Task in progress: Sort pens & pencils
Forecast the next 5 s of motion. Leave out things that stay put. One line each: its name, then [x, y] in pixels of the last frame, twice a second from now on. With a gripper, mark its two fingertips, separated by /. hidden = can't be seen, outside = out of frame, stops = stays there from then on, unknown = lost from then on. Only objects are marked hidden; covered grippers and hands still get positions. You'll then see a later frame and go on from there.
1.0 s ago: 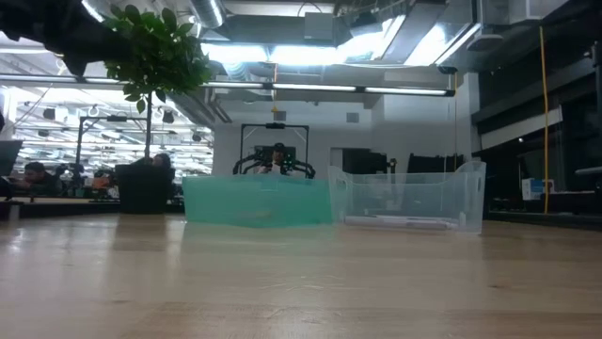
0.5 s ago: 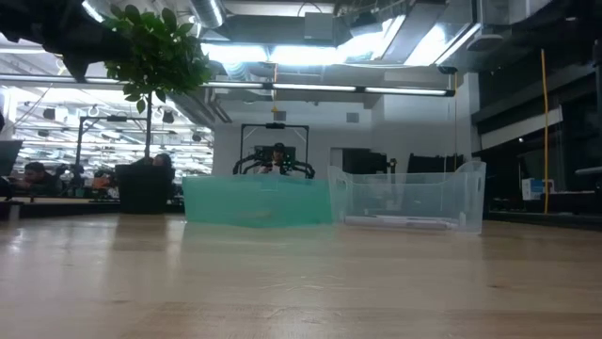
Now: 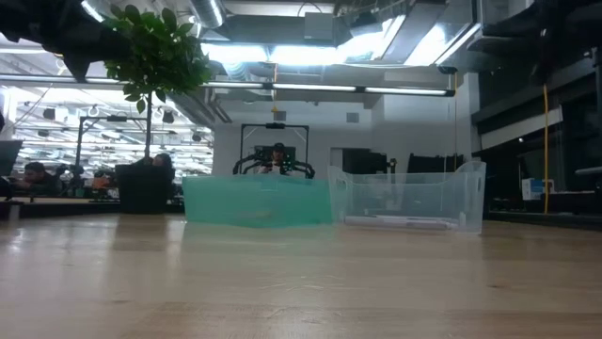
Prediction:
robot's left gripper: [132, 54]/[131, 46] [133, 54]/[131, 46] [133, 54]/[131, 47] [137, 54]/[136, 47] [159, 79]/[159, 74] [161, 95]/[161, 90] stops
robot's right gripper: [480, 17]/[479, 32] [467, 29]/[464, 45] [477, 29]/[469, 47] [476, 38]/[466, 53] [475, 29]/[464, 44] [474, 35]/[464, 50] stops

